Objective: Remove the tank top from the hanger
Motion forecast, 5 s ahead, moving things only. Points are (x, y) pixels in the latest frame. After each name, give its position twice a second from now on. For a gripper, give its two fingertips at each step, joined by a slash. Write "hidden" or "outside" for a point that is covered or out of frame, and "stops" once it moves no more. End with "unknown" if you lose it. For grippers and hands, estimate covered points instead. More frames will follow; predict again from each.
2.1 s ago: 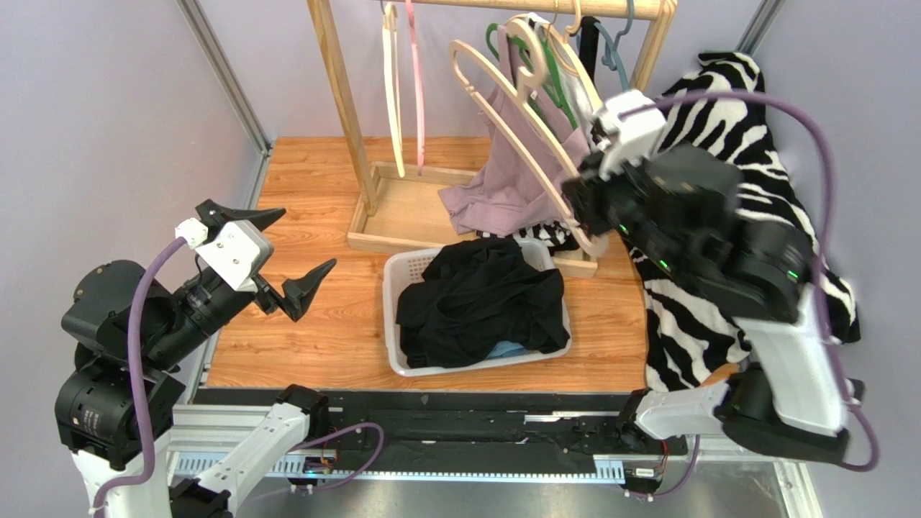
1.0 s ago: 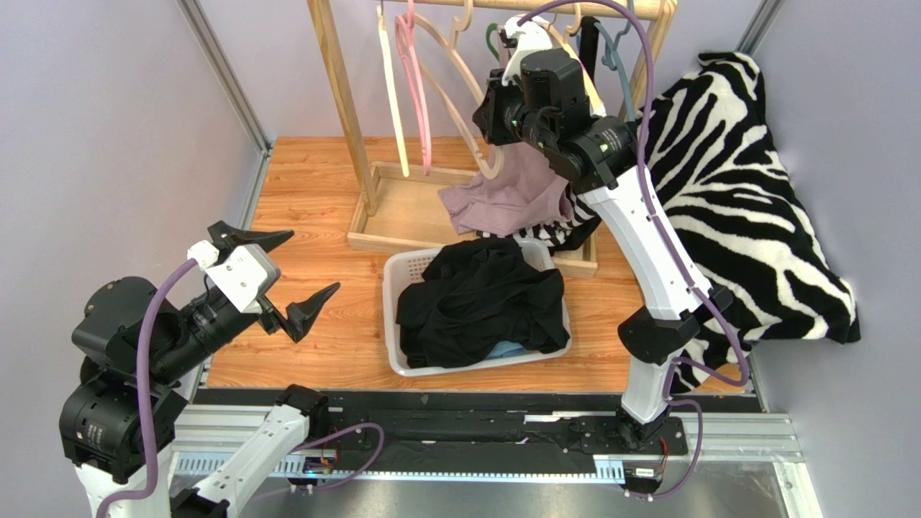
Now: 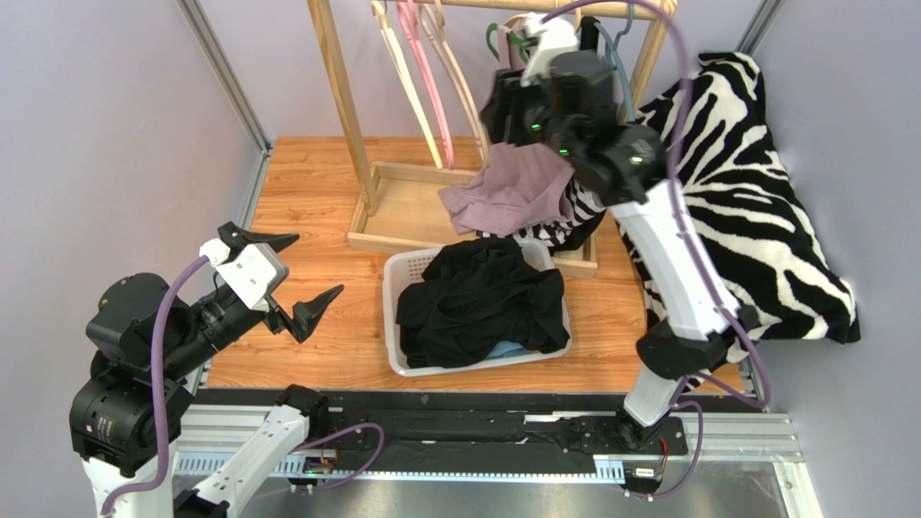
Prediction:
beige hanger: (456, 81) (427, 86) (441, 84) (436, 86) (431, 85) stops
cream hanger: (407, 83) (390, 88) (385, 87) (381, 86) stops
pink hanger: (426, 82) (410, 86) (415, 85) (407, 84) stops
green hanger: (543, 98) (543, 98) (542, 98) (541, 98) (533, 98) (532, 110) (544, 118) (538, 131) (495, 202) (485, 273) (472, 278)
mauve tank top: (518, 161) (518, 161) (518, 161) (516, 161) (508, 161) (507, 166) (518, 168) (519, 188) (488, 265) (491, 311) (483, 317)
robot's left gripper: (301, 234)/(344, 281) (301, 235)/(343, 283) (303, 238)/(345, 285) (304, 238)/(345, 285) (304, 238)/(345, 285) (304, 238)/(345, 285) (304, 238)/(346, 286) (306, 239)/(347, 287) (299, 239)/(341, 294) (358, 244)/(374, 310) (381, 243)/(390, 299)
robot's right gripper: (485, 112)/(511, 110) (548, 95)/(572, 96) (547, 105)/(573, 106) (557, 119)/(575, 119) (546, 125)/(547, 125) (547, 104)/(548, 103) (559, 146)/(560, 146) (652, 175)/(653, 175) (548, 229)/(549, 228) (545, 278)/(545, 277) (536, 282)/(536, 281)

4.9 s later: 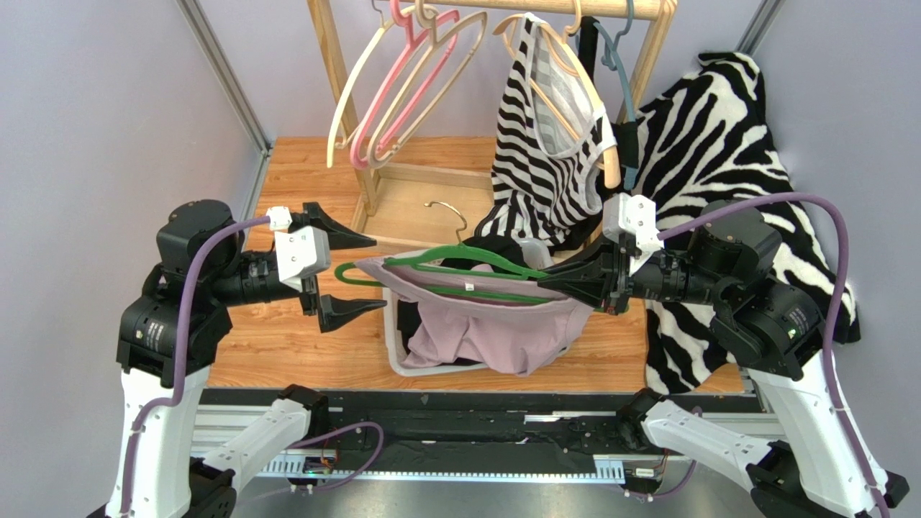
green hanger: (476, 276) (458, 282) (446, 275) (431, 266) (427, 263) (426, 261) (426, 261) (424, 260) (422, 249) (425, 216) (437, 267)
mauve tank top: (486, 315) (473, 321) (465, 320) (460, 310) (456, 306) (455, 305) (464, 300) (467, 299) (454, 304) (433, 308) (435, 323)
robot's left gripper: (377, 241)/(387, 299) (392, 252)/(397, 300) (393, 282)/(393, 283) (383, 276)/(384, 277) (380, 275)/(381, 276) (380, 273)/(380, 274) (377, 274)/(378, 275) (366, 279)/(367, 280) (364, 263)/(365, 264) (376, 233)/(376, 234) (392, 270)/(392, 271)
robot's right gripper: (538, 281)/(539, 280) (523, 284)/(523, 284) (510, 271)/(510, 270) (542, 228)/(573, 197) (526, 266)/(550, 245) (519, 246)/(523, 242) (559, 234)/(559, 234) (570, 222)/(570, 222) (560, 242)/(581, 233) (571, 243)/(597, 213) (543, 260)/(551, 235)

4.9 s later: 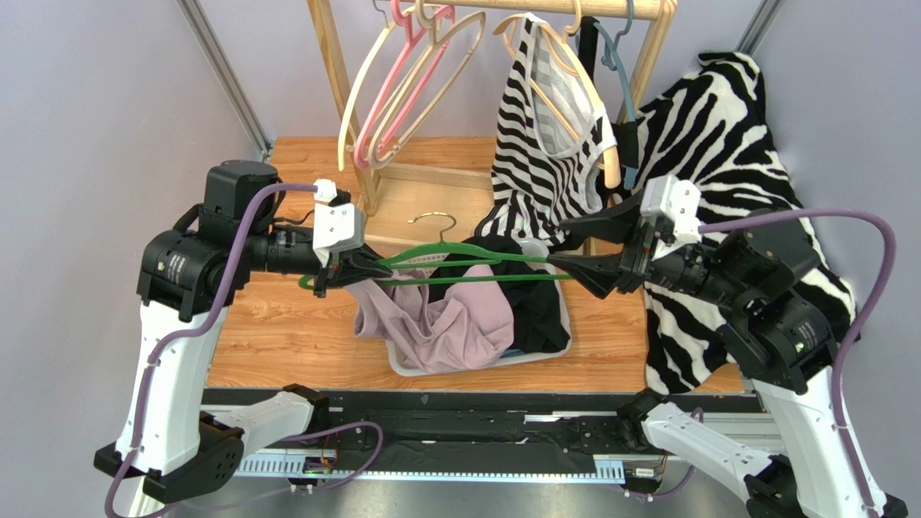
green hanger: (436, 266) (442, 273) (462, 277) (495, 261) (514, 258) (517, 259) (543, 263) (609, 281) (575, 164) (537, 118) (512, 89)
mauve tank top: (435, 322) (435, 324) (435, 324) (434, 304) (440, 298) (440, 298) (443, 293) (442, 289) (443, 305) stops
robot's left gripper: (392, 269)/(392, 271) (395, 276)/(395, 277) (397, 267)/(396, 283) (357, 187)/(385, 240) (391, 223)/(411, 261) (418, 235)/(423, 247) (405, 221)/(405, 221) (401, 193)/(401, 193) (422, 268)/(424, 273) (403, 290)/(418, 327) (386, 258)/(403, 307)
robot's right gripper: (546, 255)/(557, 226) (529, 280)/(532, 261) (514, 282)/(514, 282) (557, 282)/(557, 282) (571, 285)/(571, 285) (566, 283)/(566, 283) (584, 285)/(584, 285) (682, 336)/(682, 336) (602, 198)/(602, 198) (557, 135)/(557, 135) (526, 105)/(526, 105)

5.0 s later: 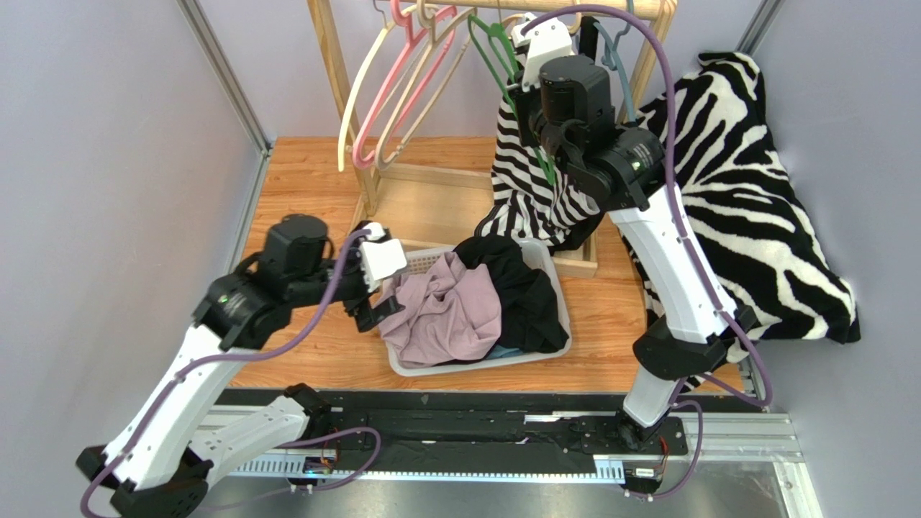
beige hanger: (423, 82) (435, 83) (429, 85) (445, 84) (449, 84) (449, 85) (448, 85) (444, 85) (438, 85) (436, 86) (451, 83)
cream hanger: (377, 83) (377, 83) (378, 86) (395, 86) (403, 85) (403, 85) (400, 88) (392, 89) (389, 89) (386, 89) (401, 85)
pink hanger: (404, 82) (404, 82) (404, 85) (416, 83) (422, 83) (423, 82) (416, 86) (410, 86) (413, 86) (408, 86) (420, 83)
green hanger: (512, 89) (495, 75) (484, 95) (483, 95) (479, 96) (480, 95) (478, 99) (475, 99) (474, 98) (472, 100) (481, 101)
zebra-striped tank top: (547, 151) (547, 151) (547, 151) (547, 151) (547, 151) (538, 150) (515, 148) (511, 147) (502, 144) (498, 141) (519, 141)
peach hanger: (561, 89) (561, 89) (561, 89) (561, 89) (561, 89) (554, 90) (517, 89) (511, 88) (505, 85) (502, 81) (526, 87)
robot's left gripper: (389, 259)/(405, 307) (374, 274)/(385, 330) (368, 268)/(381, 324) (362, 254)/(381, 308) (363, 251)/(382, 304) (364, 252)/(383, 304) (363, 252)/(384, 303) (364, 255)/(384, 306) (363, 259)/(382, 311) stops
robot's right gripper: (527, 107)/(527, 107) (516, 94)/(516, 94) (495, 111)/(495, 111) (526, 107)/(551, 102) (582, 104)/(608, 103) (577, 119)/(584, 118) (537, 120)/(545, 119) (529, 118)/(537, 116) (523, 126)/(533, 124) (528, 102)/(538, 100) (581, 104)/(591, 103)

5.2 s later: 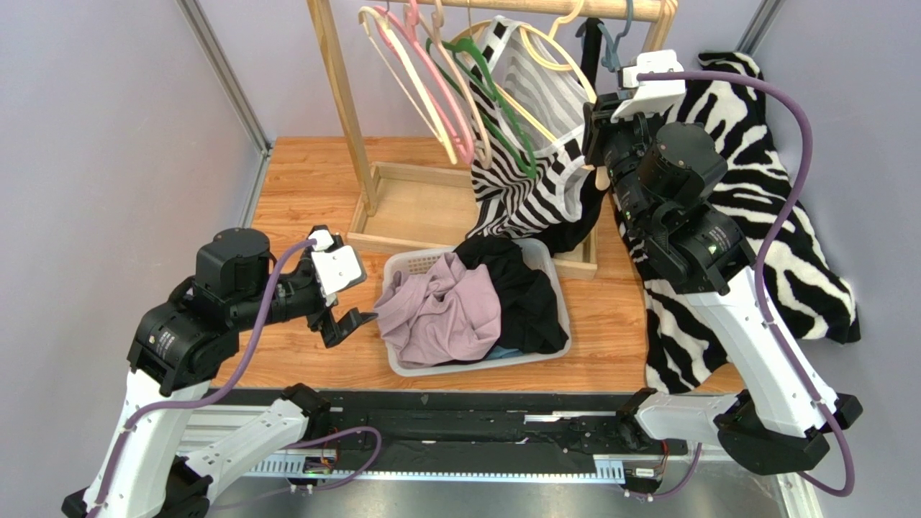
beige hanger: (458, 82) (443, 85) (438, 86) (433, 86) (430, 86) (427, 85) (422, 85) stops
cream hanger: (407, 83) (399, 88) (397, 88) (391, 89) (390, 89) (389, 89) (382, 89) (377, 88) stops
pink hanger: (426, 82) (416, 86) (413, 86) (411, 86) (411, 86) (408, 86) stops
green hanger: (485, 101) (470, 98) (455, 97) (447, 97) stops
zebra-striped tank top: (528, 141) (512, 143) (504, 142) (504, 140) (507, 140) (521, 146) (541, 166) (520, 207) (486, 286) (486, 295) (484, 296)
peach hanger: (537, 89) (531, 91) (522, 94) (518, 91) (528, 87) (538, 93) (551, 107) (563, 108) (480, 204) (472, 222) (472, 225)
robot's left gripper: (358, 261)/(379, 312) (358, 260)/(379, 312) (356, 261)/(377, 312) (354, 261)/(376, 313) (354, 263)/(376, 314) (353, 262)/(375, 313) (345, 244)/(374, 291) (342, 241)/(372, 288) (326, 241)/(359, 293) (371, 211)/(401, 255) (379, 219)/(408, 260)
robot's right gripper: (586, 106)/(596, 106) (542, 116)/(552, 114) (514, 135)/(542, 130) (515, 144)/(525, 143) (527, 122)/(538, 120) (552, 154)/(563, 151) (618, 201)/(627, 192) (627, 217)/(632, 201) (555, 262)/(559, 251) (544, 271)/(548, 260) (538, 274)/(542, 263)

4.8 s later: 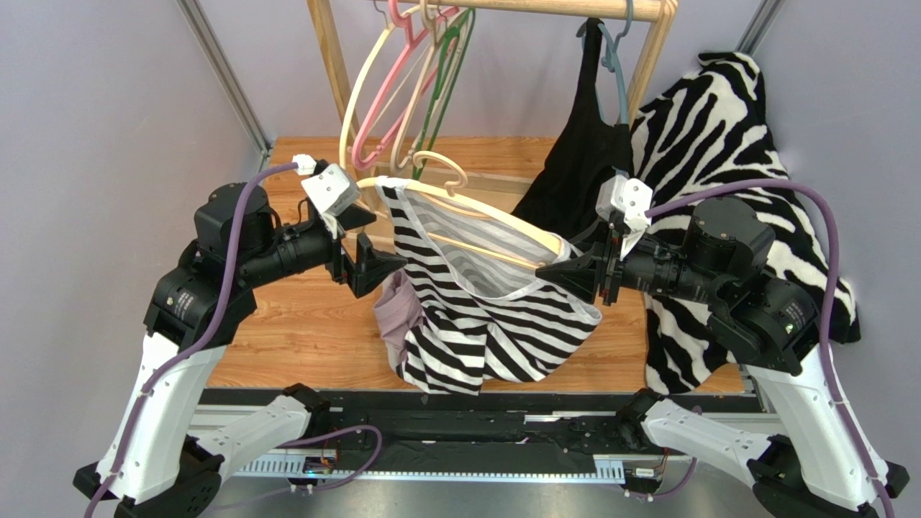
zebra-striped tank top: (484, 296) (485, 297) (482, 297) (477, 295) (490, 307) (497, 315) (497, 319) (488, 321) (484, 329) (478, 330) (466, 329)
peach hanger: (469, 224) (472, 227) (467, 230) (472, 233) (511, 265) (523, 279) (506, 274) (486, 275) (474, 288) (464, 287) (463, 293)
robot's left gripper: (376, 217)/(406, 258) (385, 211)/(415, 249) (408, 218)/(413, 222) (388, 209)/(388, 209) (378, 207)/(378, 207) (389, 234)/(389, 234) (357, 218)/(393, 250) (389, 245)/(396, 304) (401, 254)/(402, 307) (401, 280)/(401, 282) (397, 276)/(397, 277)
robot's right gripper: (536, 272)/(540, 261) (539, 278)/(543, 267) (535, 279)/(539, 268) (543, 280)/(548, 270) (592, 317)/(597, 304) (611, 319)/(616, 306) (591, 308)/(595, 295) (563, 302)/(567, 290) (552, 313)/(554, 300) (549, 307)/(551, 294) (526, 299)/(528, 286)

